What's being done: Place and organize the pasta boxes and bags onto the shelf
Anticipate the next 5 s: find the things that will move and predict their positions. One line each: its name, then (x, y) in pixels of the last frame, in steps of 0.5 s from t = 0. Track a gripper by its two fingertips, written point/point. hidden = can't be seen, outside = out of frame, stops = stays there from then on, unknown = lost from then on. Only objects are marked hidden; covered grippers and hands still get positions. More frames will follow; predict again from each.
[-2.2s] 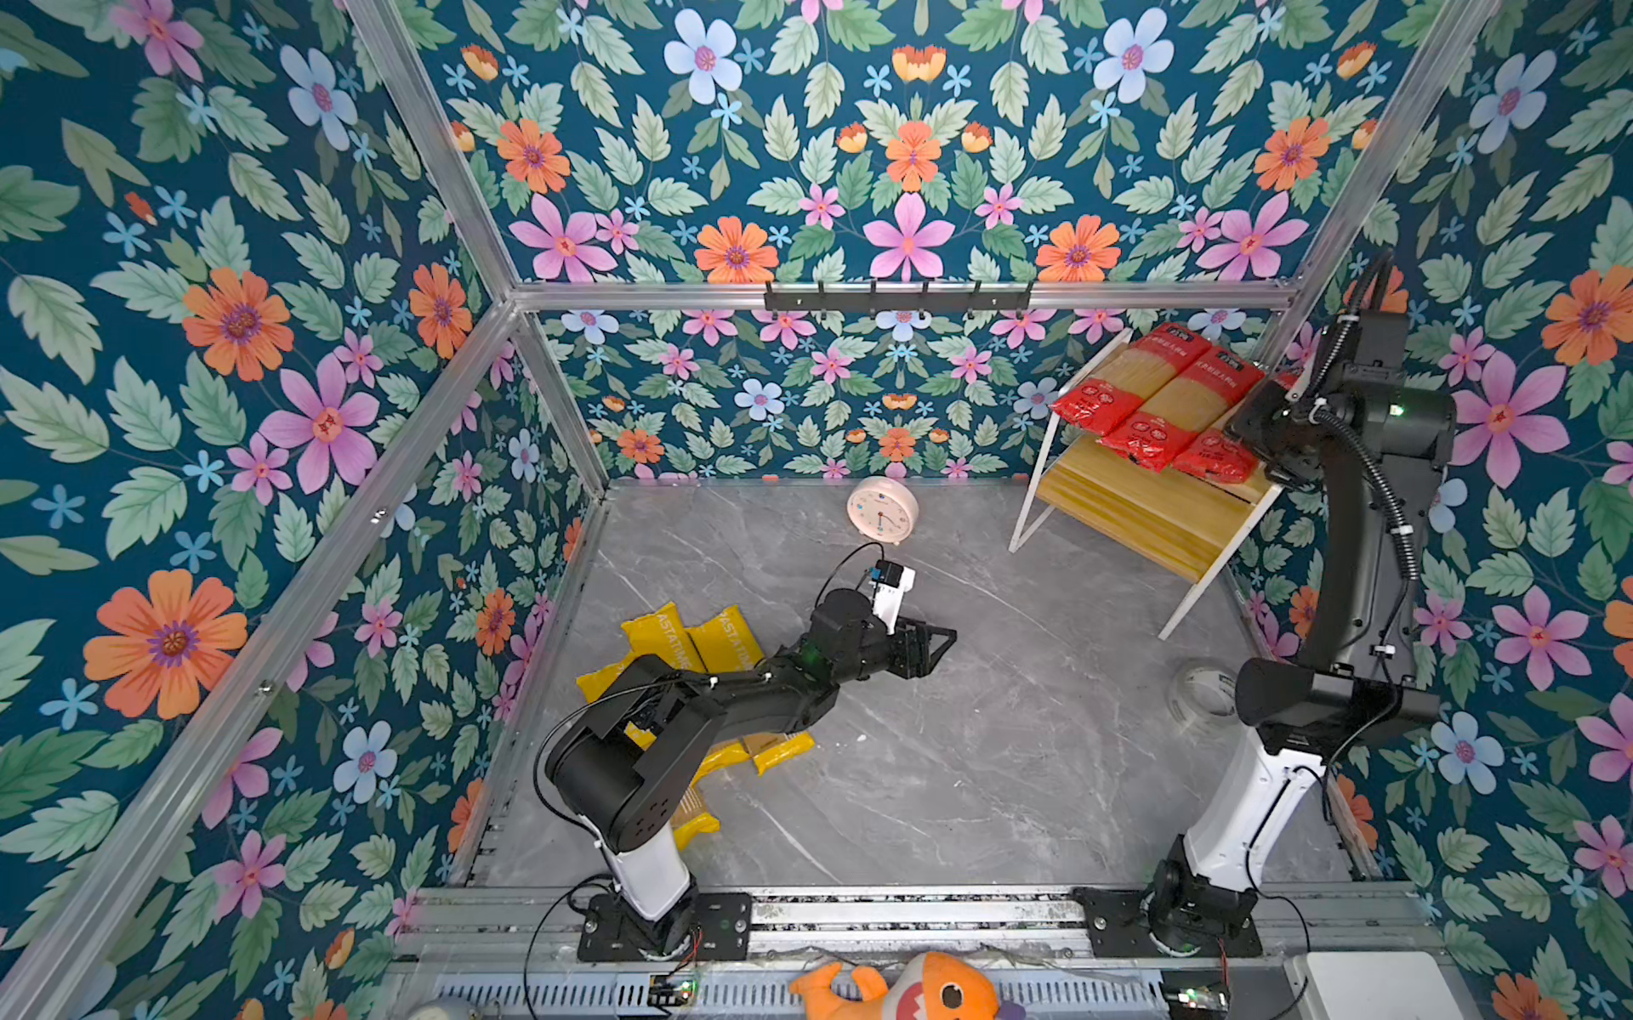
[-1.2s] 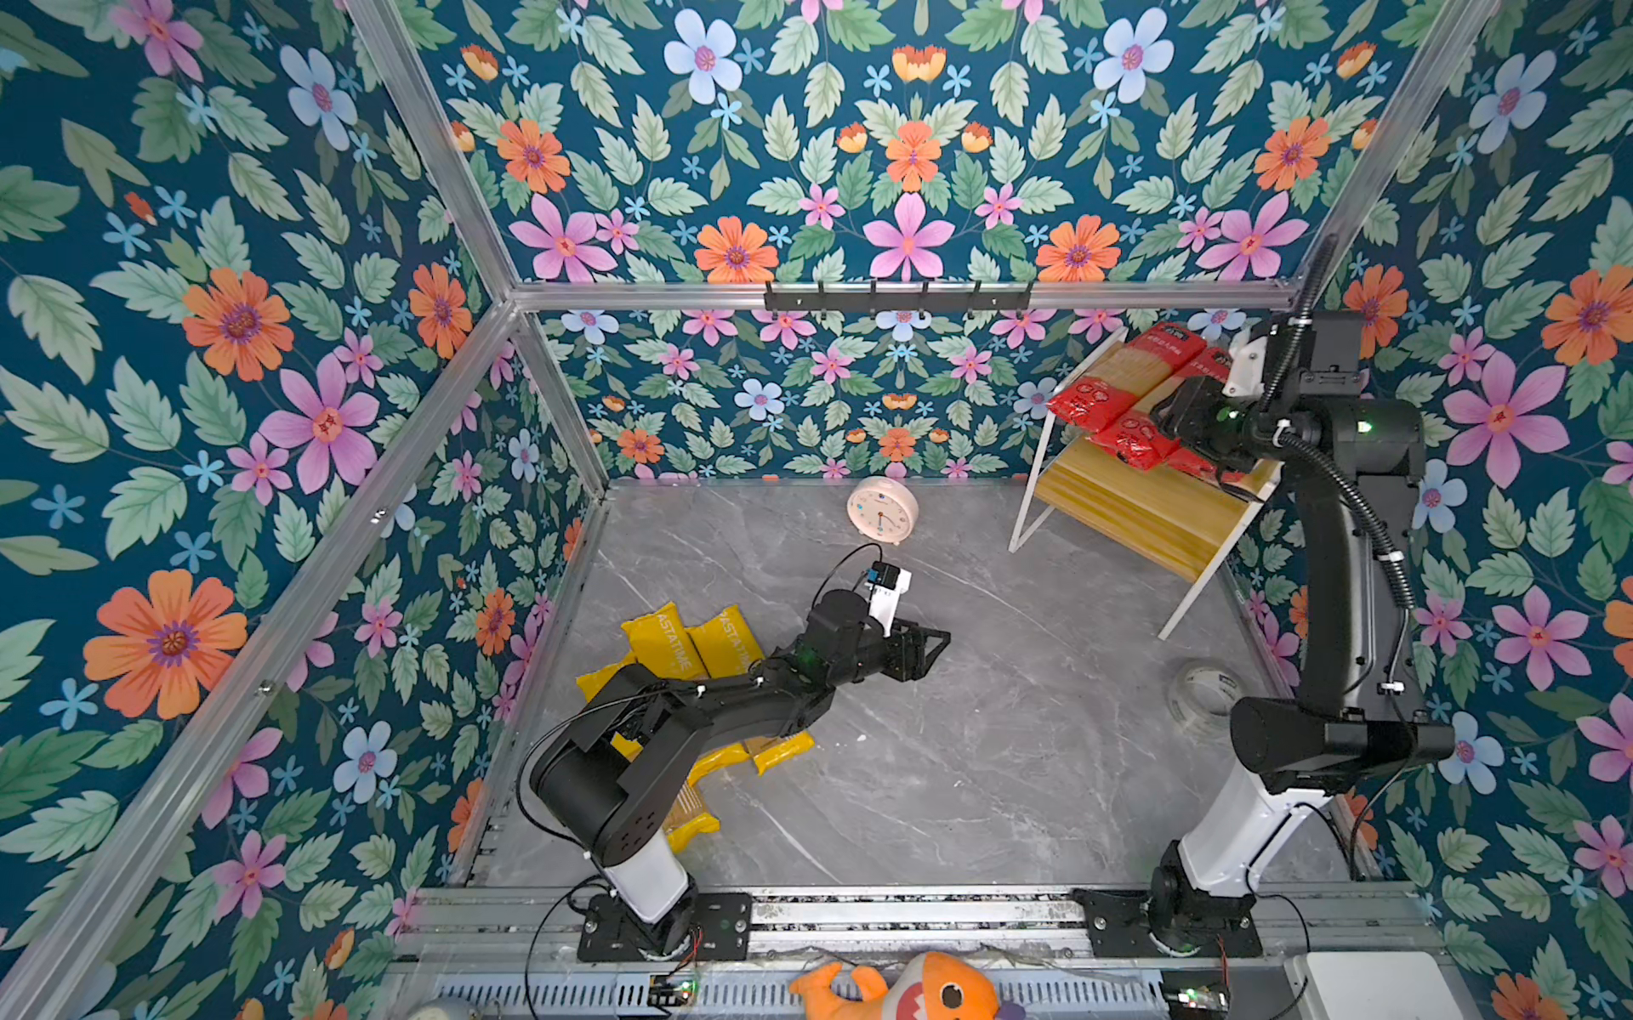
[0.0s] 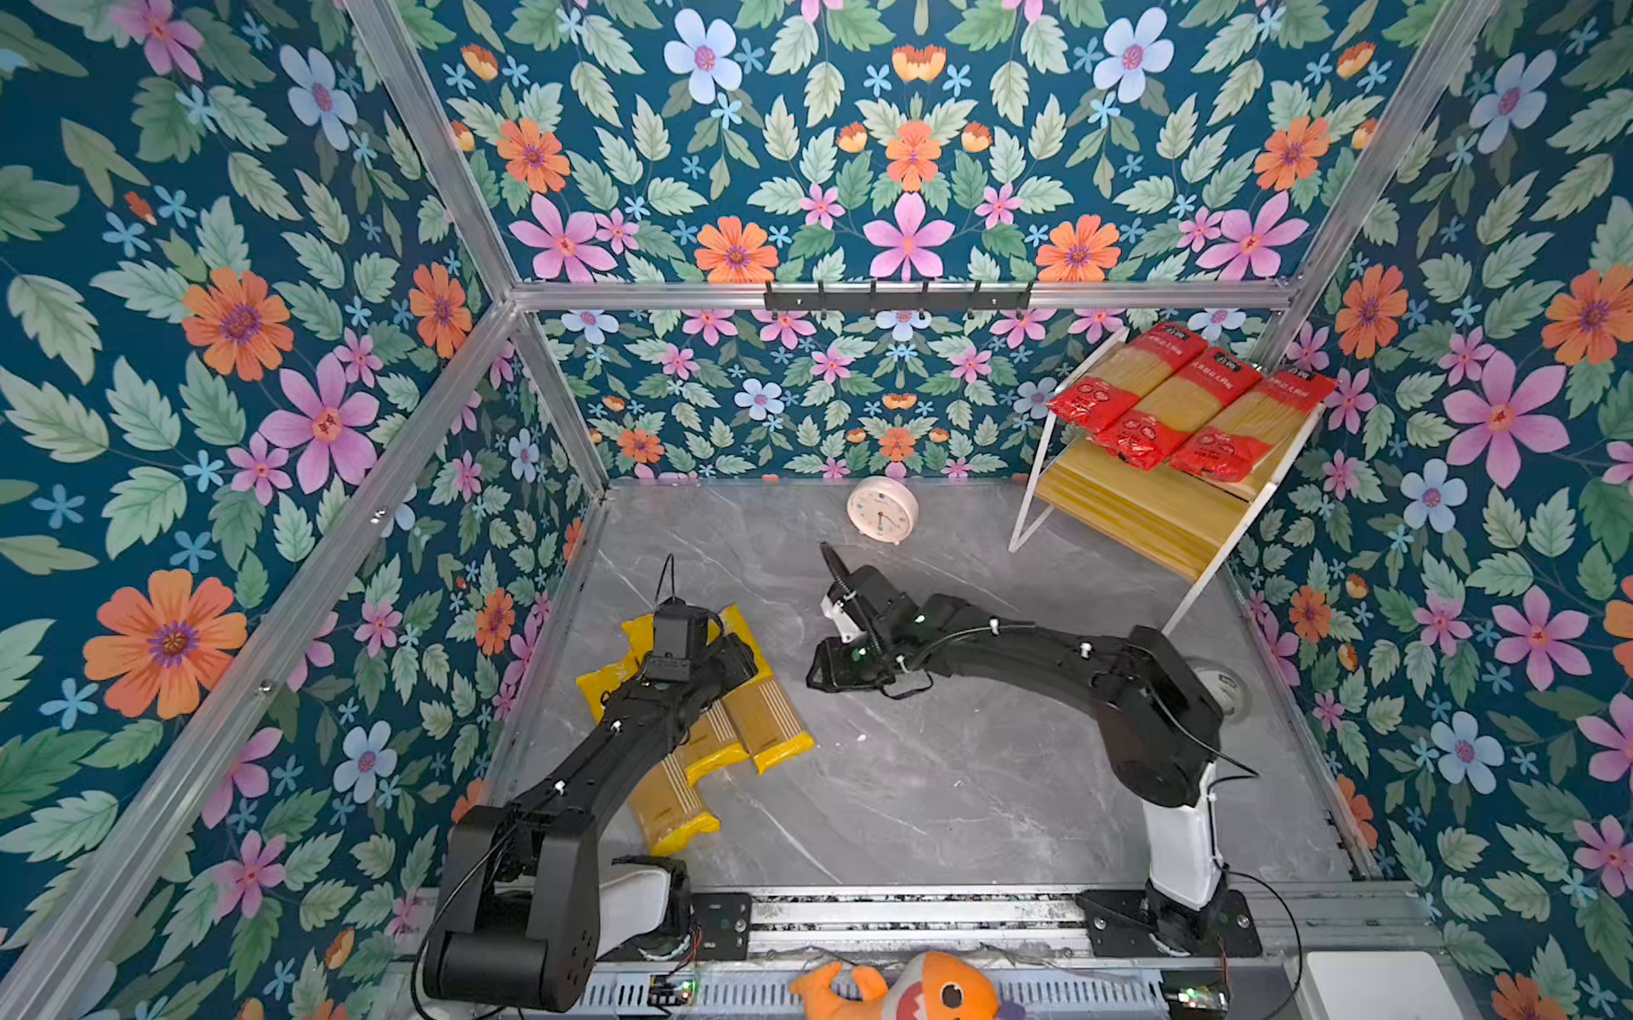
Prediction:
yellow spaghetti bag: (750, 688) (798, 680) (846, 671) (876, 672) (878, 681) (878, 681) (878, 681) (878, 681) (880, 655) (879, 613) (871, 605)
robot's left gripper: (720, 674)/(752, 654) (717, 686)/(749, 665) (722, 667)/(755, 648) (809, 659)/(841, 649) (837, 667)/(864, 660) (851, 682)/(872, 676) (851, 681)/(866, 676) (850, 685)/(863, 681) (826, 641)/(852, 643) (850, 629)/(875, 644) (878, 621)/(890, 637)
robot's right gripper: (810, 681)/(834, 681) (783, 714)/(798, 715) (825, 697)/(826, 697) (902, 715)/(914, 723) (916, 644)/(931, 657) (897, 646)/(911, 657) (897, 648)/(899, 650) (886, 646)/(894, 651) (886, 628)/(888, 629) (890, 577)/(891, 576) (880, 575)/(880, 574)

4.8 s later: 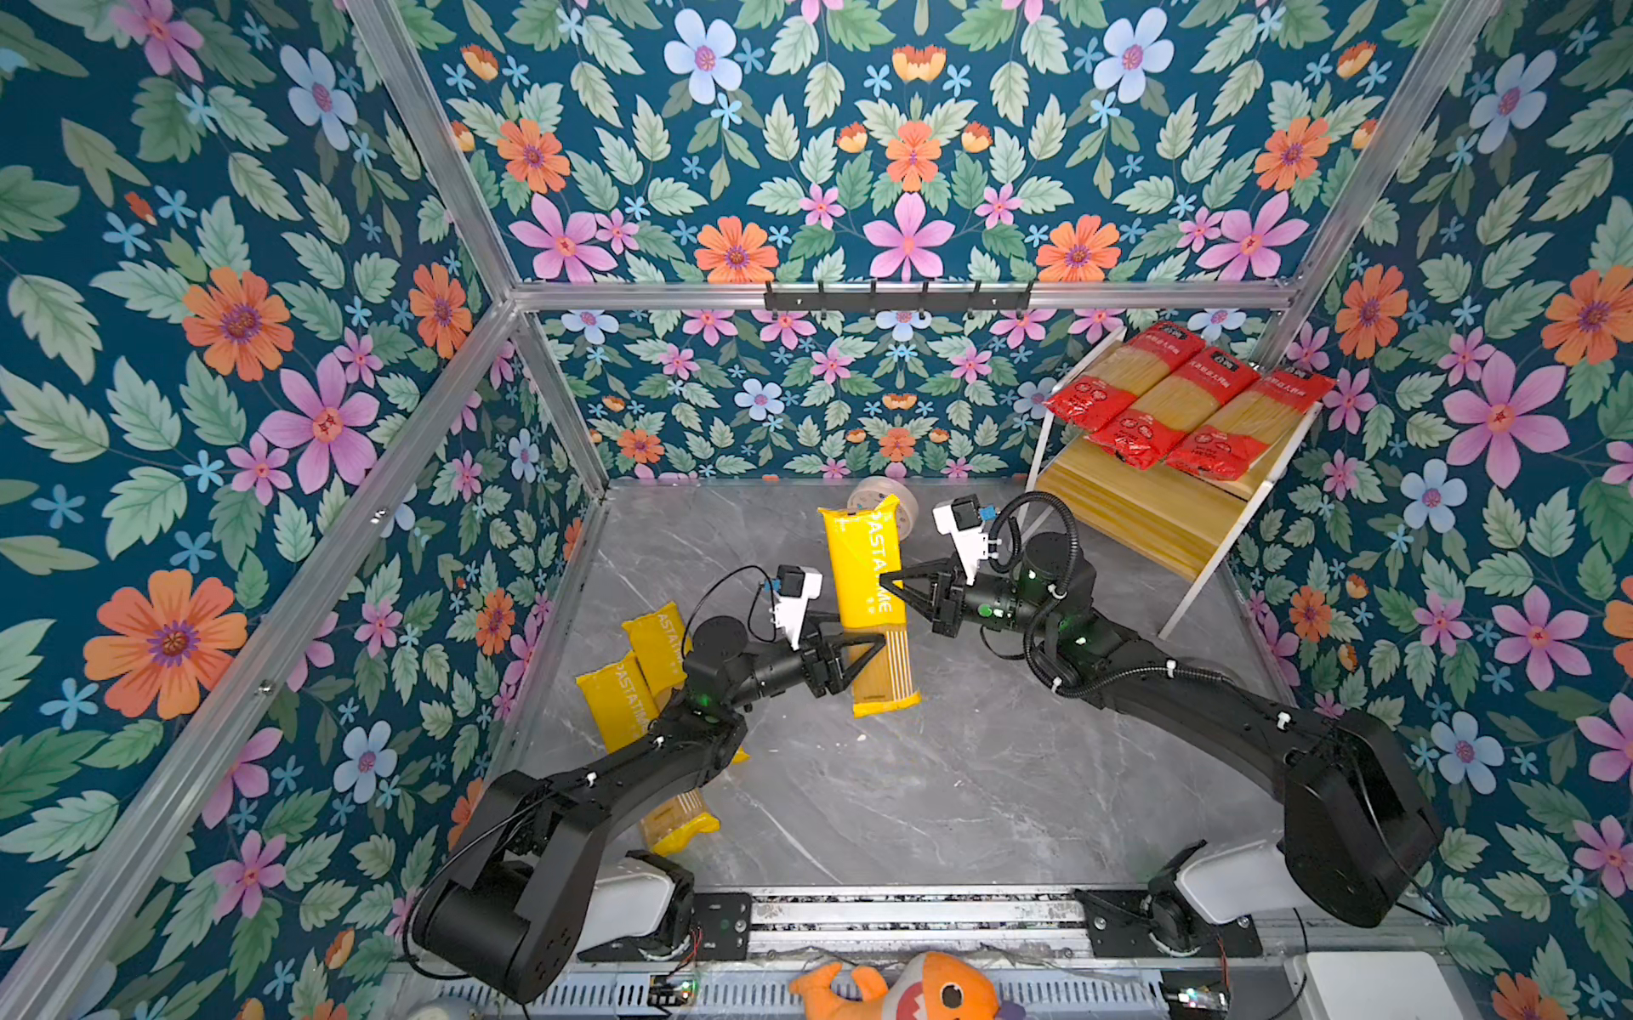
yellow spaghetti bag: (873, 607) (875, 597) (888, 580) (909, 574) (937, 578) (1050, 554) (1080, 512) (1086, 486) (1087, 482) (1086, 473) (1086, 467)
robot's left gripper: (865, 620)/(883, 639) (885, 624)/(890, 630) (898, 604)/(903, 608) (929, 597)/(932, 598) (928, 591)/(937, 590) (899, 613)/(913, 608) (891, 623)/(907, 619) (885, 635)/(903, 630) stops
robot's right gripper: (882, 577)/(883, 576) (882, 572)/(884, 568) (926, 641)/(940, 633) (922, 654)/(933, 649) (943, 652)/(946, 652) (1029, 614)/(1032, 617) (1068, 550)/(1071, 554) (1066, 510)/(1071, 521) (1068, 538)/(1074, 556) (1063, 523)/(1065, 530) (1059, 524)/(1066, 541)

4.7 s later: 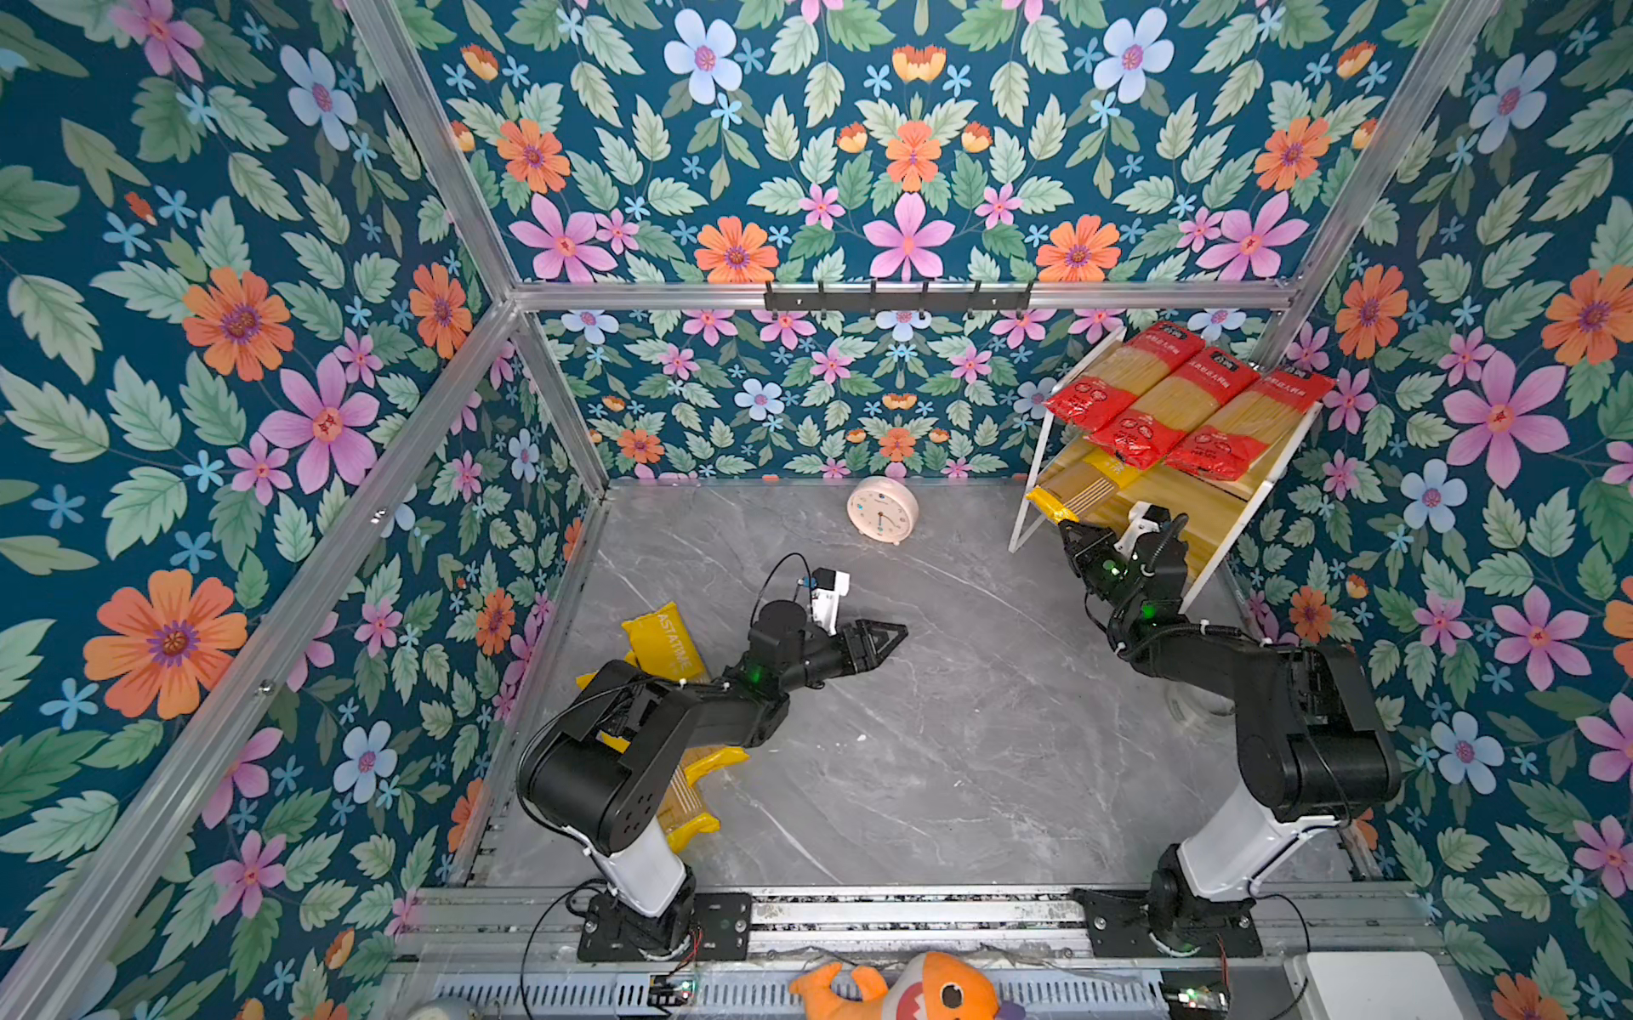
yellow spaghetti bag: (684, 691) (684, 691) (684, 691) (684, 691) (684, 691) (684, 691) (684, 691) (684, 691) (687, 691) (729, 687) (850, 683)
robot's left gripper: (888, 636)/(905, 632) (887, 633)/(905, 630) (885, 634)/(904, 631) (884, 637)/(903, 633) (879, 646)/(899, 642) (853, 614)/(877, 612) (739, 641)/(768, 625) (664, 682)/(699, 654) (646, 695)/(683, 664) (662, 699)/(697, 671) (757, 676)/(790, 659)
robot's right gripper: (1064, 523)/(1065, 524) (1059, 516)/(1065, 535) (1061, 503)/(1066, 523) (1053, 511)/(1054, 514) (1054, 508)/(1056, 514) (1042, 534)/(1048, 556) (867, 641)/(889, 651) (742, 717)/(770, 715) (722, 736)/(734, 734) (772, 718)/(775, 718) (882, 749)/(904, 751)

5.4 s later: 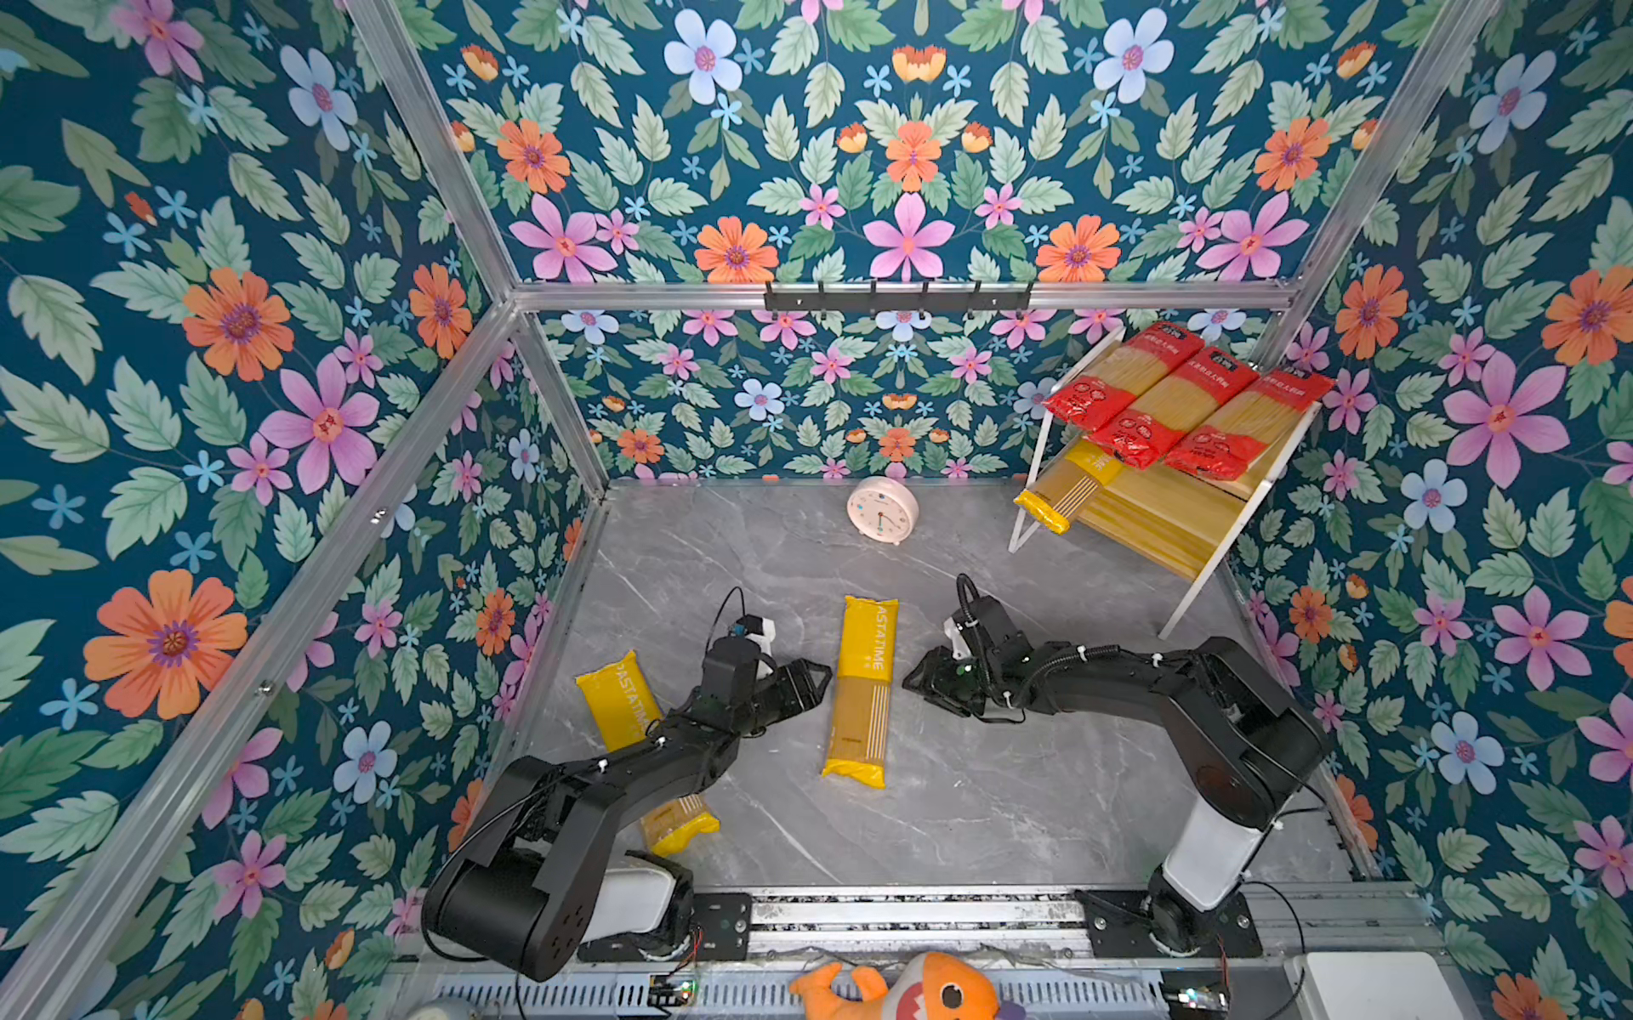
yellow spaghetti bag: (862, 691) (862, 691) (868, 677) (880, 619) (900, 589) (906, 584) (911, 579) (916, 576) (932, 571) (984, 559) (1059, 544)
robot's left gripper: (802, 686)/(831, 674) (840, 693)/(859, 687) (841, 685)/(859, 680) (822, 627)/(852, 634) (846, 622)/(879, 641) (897, 604)/(911, 624) (911, 607)/(914, 612) (916, 602)/(919, 603) (936, 601)/(939, 601) (936, 585)/(946, 586) (902, 605)/(916, 606)
robot's right gripper: (904, 685)/(924, 697) (876, 661)/(891, 673) (877, 664)/(879, 665) (883, 606)/(884, 606) (910, 572)/(911, 572) (911, 570)/(912, 570) (923, 564)/(929, 561) (941, 661)/(956, 662) (926, 663)/(937, 663) (945, 645)/(947, 646) (1018, 613)/(1022, 617)

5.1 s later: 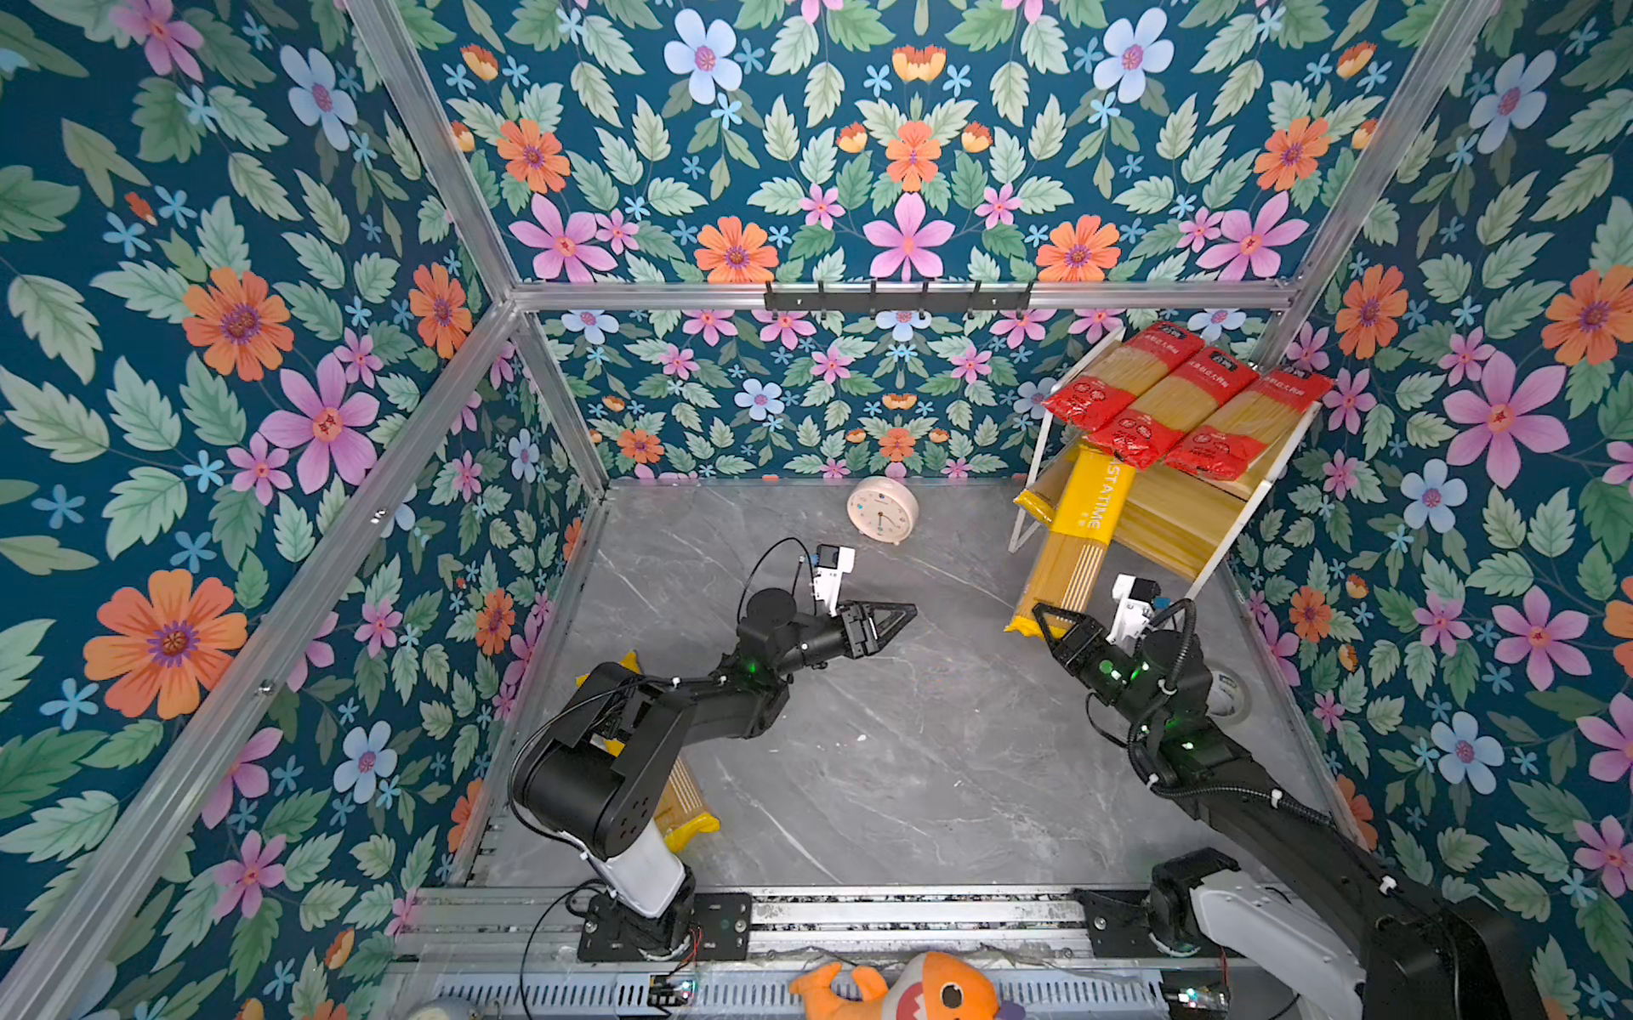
yellow spaghetti bag: (1074, 541) (1113, 525) (1126, 519) (1128, 518) (1128, 499) stops
yellow spaghetti bag: (646, 755) (646, 755) (646, 755) (646, 755) (646, 755) (646, 755) (646, 755) (646, 755) (712, 706) (776, 694) (776, 694)
robot's left gripper: (901, 609)/(914, 610) (899, 610)/(913, 611) (895, 615)/(910, 615) (897, 617)/(912, 617) (897, 617)/(913, 617) (885, 606)/(906, 608) (714, 656)/(752, 633) (617, 753)/(654, 704) (701, 697)/(738, 662) (735, 669)/(772, 640) (736, 707)/(761, 686)
robot's right gripper: (1034, 609)/(1037, 613) (1078, 567)/(1081, 572) (1091, 555)/(1096, 568) (1103, 571)/(1106, 582) (1104, 540)/(1105, 543) (1094, 538)/(1103, 563) (944, 623)/(964, 642) (875, 639)/(896, 654) (877, 640)/(897, 655) (849, 646)/(871, 660) (806, 661)/(823, 671)

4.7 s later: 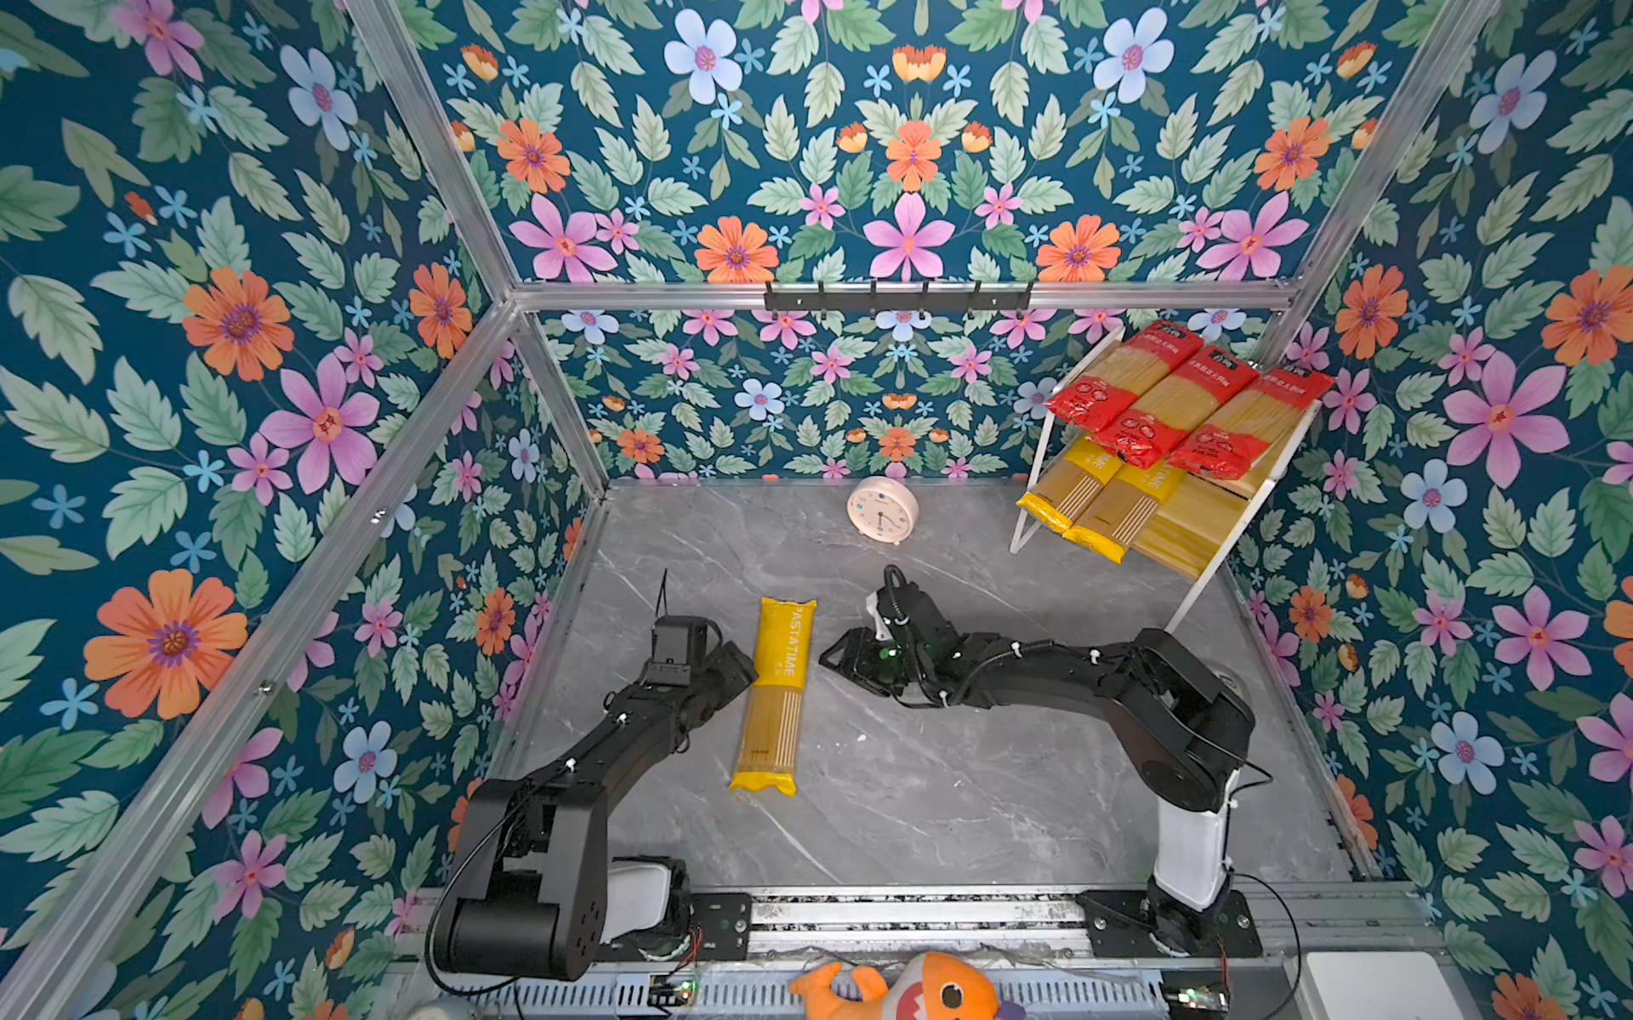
yellow spaghetti bag: (776, 694) (776, 694) (790, 691) (850, 663) (908, 605) (922, 578) (931, 591) (945, 589) (960, 586) (978, 583) (1026, 574)
robot's left gripper: (719, 693)/(753, 665) (745, 706)/(765, 688) (754, 694)/(771, 681) (757, 640)/(785, 629) (847, 603)/(875, 617) (895, 589)/(912, 617) (925, 610)/(926, 617) (934, 606)/(935, 608) (961, 607)/(962, 609) (964, 598)/(967, 601) (934, 607)/(941, 611)
robot's right gripper: (824, 658)/(844, 669) (800, 662)/(816, 672) (800, 666)/(802, 668) (853, 647)/(853, 647) (930, 570)/(930, 570) (932, 568)/(933, 568) (942, 573)/(942, 573) (970, 646)/(984, 633) (968, 681)/(983, 673) (972, 670)/(976, 668) (979, 658)/(984, 658)

